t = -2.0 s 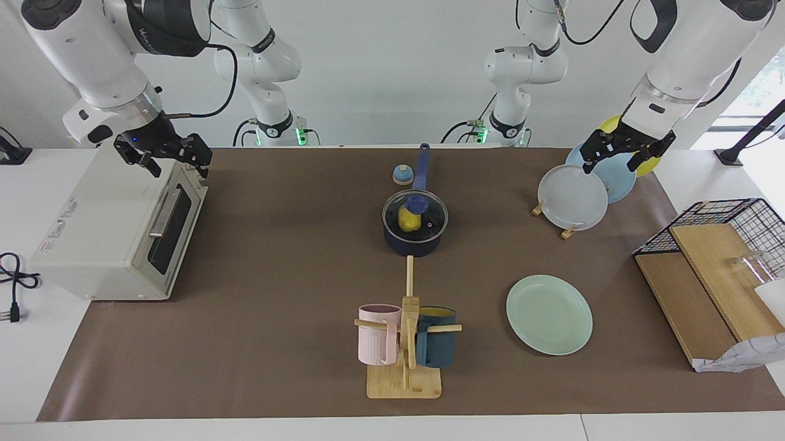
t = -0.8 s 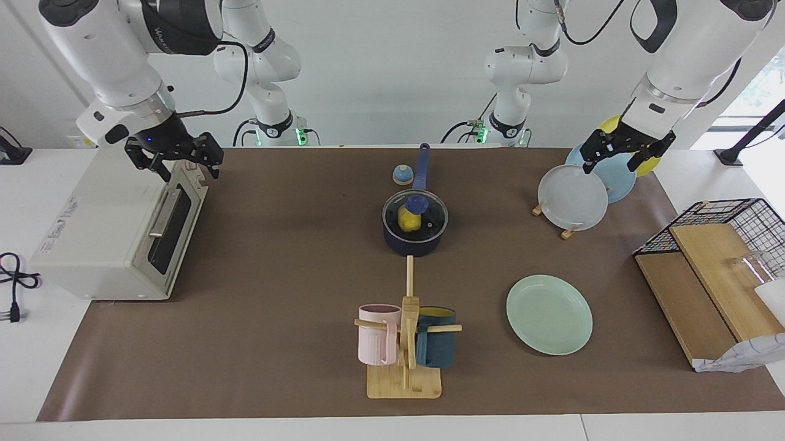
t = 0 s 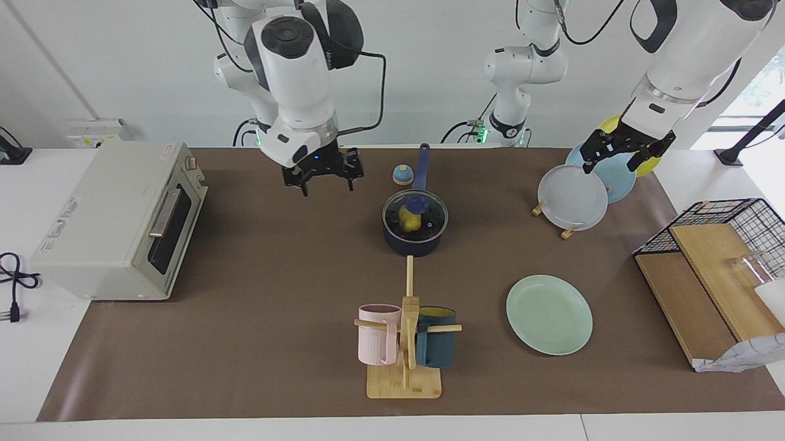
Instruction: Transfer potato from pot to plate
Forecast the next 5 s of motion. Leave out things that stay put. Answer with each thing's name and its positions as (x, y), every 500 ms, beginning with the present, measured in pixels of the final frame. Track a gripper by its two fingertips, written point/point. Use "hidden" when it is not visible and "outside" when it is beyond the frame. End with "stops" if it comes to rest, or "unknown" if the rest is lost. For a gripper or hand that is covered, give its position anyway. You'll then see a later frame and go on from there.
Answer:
glass lid with blue knob: (415, 214) (415, 214) (415, 214) (415, 214) (416, 214) (383, 225) (309, 245) (263, 253) (248, 254) stops
robot's left gripper: (589, 170)/(631, 168) (589, 170)/(631, 168) (589, 170)/(631, 168) (589, 170)/(631, 168) (589, 170)/(631, 168) (590, 170)/(631, 168) (571, 170)/(612, 168) (443, 182)/(479, 180) (401, 212)/(433, 209) (397, 212)/(428, 209) (394, 213)/(425, 210)
robot's right gripper: (306, 194)/(348, 189) (396, 199)/(432, 192) (409, 210)/(441, 203) (405, 215)/(436, 207) (407, 216)/(429, 211) (383, 220)/(407, 214) (290, 248)/(316, 242) (238, 254)/(263, 248) (235, 254)/(258, 247) (218, 248)/(256, 239) (186, 195)/(231, 191)

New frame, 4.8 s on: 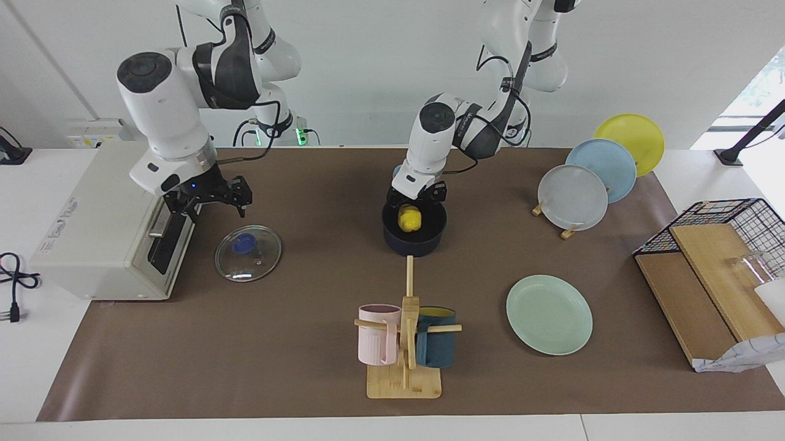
yellow potato: (410, 218) (410, 218) (410, 218) (409, 220) (419, 217) (495, 235) (535, 276) (559, 313) stops
robot's left gripper: (396, 212)/(427, 209) (392, 216)/(422, 213) (393, 216)/(418, 214) (396, 217)/(416, 215) (404, 213)/(424, 210) (483, 226)/(505, 221) (549, 281)/(571, 278) (548, 307)/(570, 306) (545, 303)/(579, 302) (598, 240)/(637, 238) (605, 159)/(645, 157)
robot's right gripper: (197, 219)/(240, 214) (179, 174)/(225, 170) (169, 173)/(214, 171) (166, 176)/(211, 175) (161, 176)/(206, 175) (156, 175)/(200, 175) (158, 175)/(202, 175) stops

